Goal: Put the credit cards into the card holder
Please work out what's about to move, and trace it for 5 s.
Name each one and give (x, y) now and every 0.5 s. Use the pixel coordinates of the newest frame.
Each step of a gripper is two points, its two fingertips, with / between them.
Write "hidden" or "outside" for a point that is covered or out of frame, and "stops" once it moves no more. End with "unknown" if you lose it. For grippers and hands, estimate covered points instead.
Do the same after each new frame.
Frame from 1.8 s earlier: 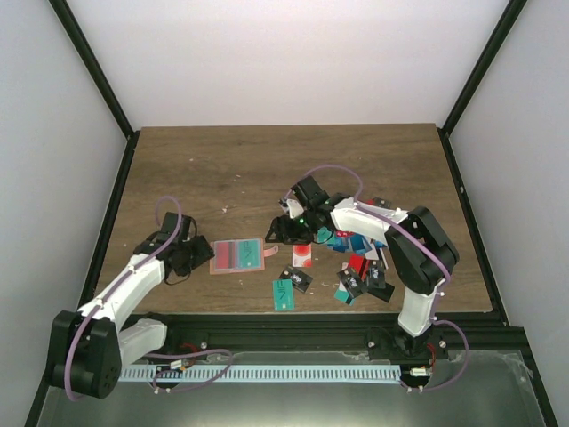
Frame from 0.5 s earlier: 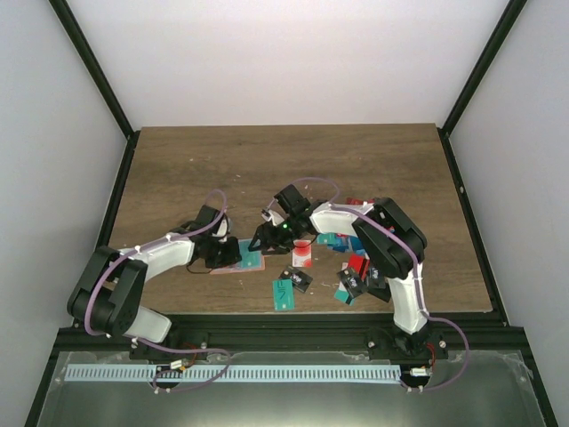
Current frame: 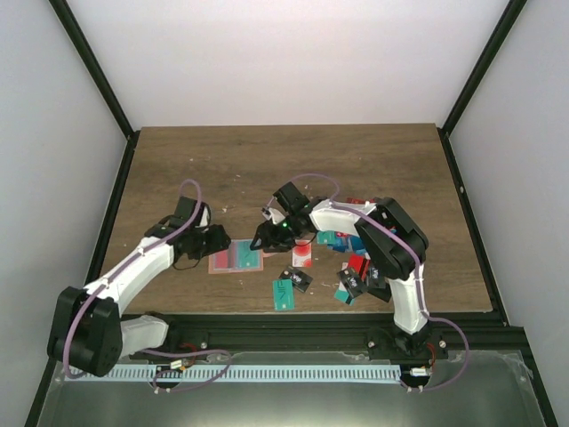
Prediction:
pink card holder: (236, 255) (236, 255) (239, 254) (242, 253) (250, 248) (254, 247) stops
robot's left gripper: (214, 246)/(230, 241) (191, 257)/(209, 244) (207, 262)/(220, 251) (215, 255)/(226, 246) (228, 246)/(238, 239) (244, 241)/(254, 236) (253, 246)/(260, 243) (247, 248)/(249, 248) stops
robot's right gripper: (251, 248)/(264, 250) (264, 240)/(279, 242) (267, 247)/(280, 248) (273, 251)/(275, 252) (273, 253)/(275, 253) (272, 252)/(274, 253) (267, 246)/(268, 246) (268, 244)/(271, 245) (270, 241)/(278, 242) (273, 239)/(274, 239) (268, 237)/(269, 237)

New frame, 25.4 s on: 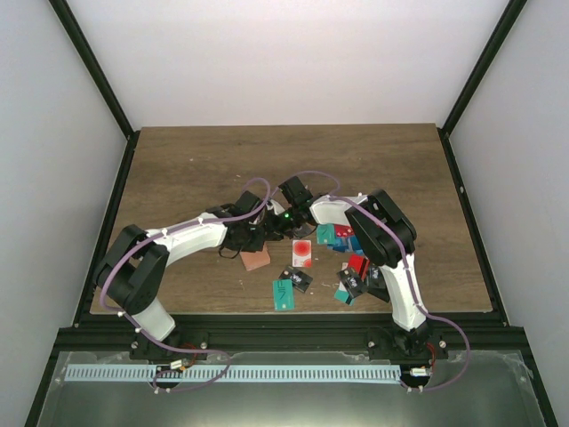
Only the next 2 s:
robot's right gripper: (257, 238)/(257, 238) (257, 238)/(257, 238) (256, 237)/(257, 237) (256, 236)/(256, 236) (245, 214)/(246, 214)

